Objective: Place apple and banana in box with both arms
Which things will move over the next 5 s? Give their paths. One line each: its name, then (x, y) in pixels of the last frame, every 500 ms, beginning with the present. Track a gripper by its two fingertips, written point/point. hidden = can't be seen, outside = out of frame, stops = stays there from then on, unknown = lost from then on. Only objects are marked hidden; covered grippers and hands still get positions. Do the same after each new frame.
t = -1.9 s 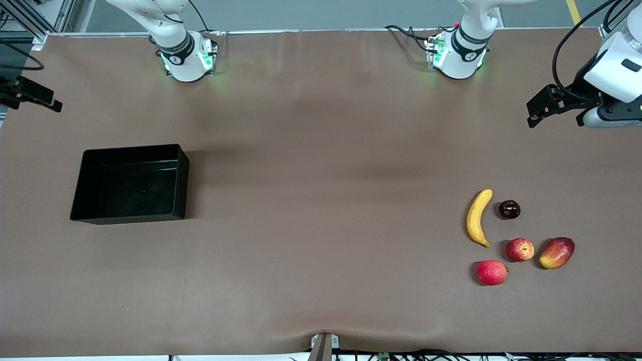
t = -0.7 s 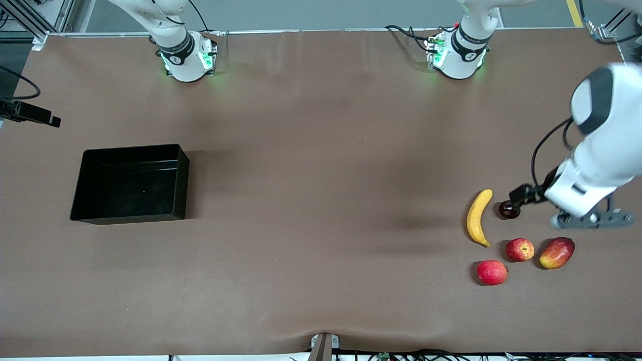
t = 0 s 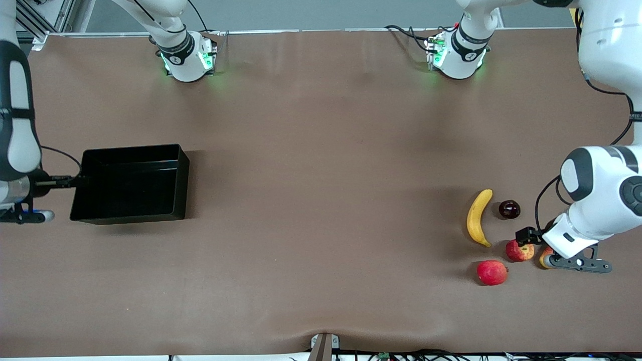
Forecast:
black box: (131, 183) (131, 183) (133, 181) (135, 178) (188, 181) (242, 184) (302, 186) (336, 189) stops
red-yellow apple: (520, 250) (520, 250) (523, 250) (526, 250) (521, 238) (516, 225) (487, 212) (437, 200) (402, 198) (390, 199) hidden
robot's left gripper: (520, 245)/(554, 249) (507, 250)/(537, 253) (509, 249)/(539, 253) (518, 247)/(539, 250) (527, 243)/(549, 247) (519, 226)/(544, 231) (478, 206)/(502, 209) (426, 195)/(450, 195) (395, 196)/(417, 194) (366, 195)/(386, 194) (357, 184)/(376, 184)
robot's right gripper: (61, 180)/(89, 181) (56, 199)/(82, 194) (86, 189)/(94, 188) (96, 182)/(97, 182) (127, 179)/(128, 179) (187, 180)/(188, 180) (256, 182)/(257, 182) (294, 183)/(295, 183) (274, 190)/(293, 194) (202, 188)/(229, 200) (131, 182)/(158, 198)

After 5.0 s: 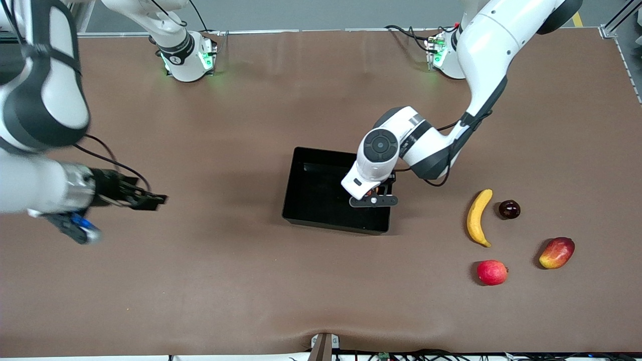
yellow banana: (478, 218) (478, 218) (478, 218) (478, 218) (478, 218) (478, 218) (478, 218) (471, 219) (436, 214) (394, 204) (364, 198)
robot's left gripper: (357, 185)/(376, 184) (350, 177)/(368, 176) (351, 182)/(378, 181) (408, 203)/(441, 198) (455, 209)/(486, 215) (470, 210)/(496, 221) (466, 210)/(486, 219) (467, 215)/(476, 219) (434, 206)/(445, 210) (364, 189)/(375, 194) (330, 182)/(340, 185)
robot's right gripper: (136, 183)/(162, 200) (61, 161)/(99, 164) (15, 102)/(58, 103) (33, 96)/(75, 96) stops

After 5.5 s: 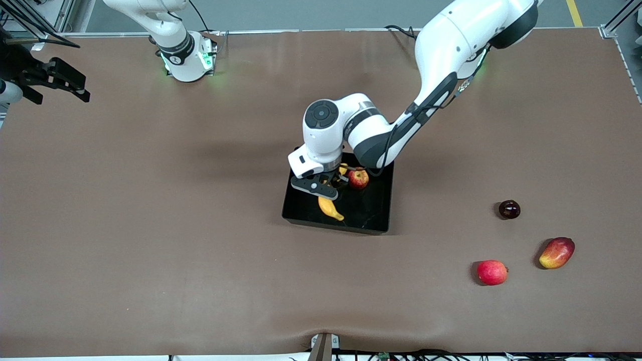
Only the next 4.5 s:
robot's left gripper: (321, 186)/(331, 189) (317, 189)/(326, 191) (313, 191)/(323, 194) (316, 195)/(344, 200) (398, 205)/(435, 200) (468, 209)/(507, 198) (510, 191)/(552, 181) (530, 170)/(575, 163) (546, 145)/(593, 143) (536, 128)/(581, 129)

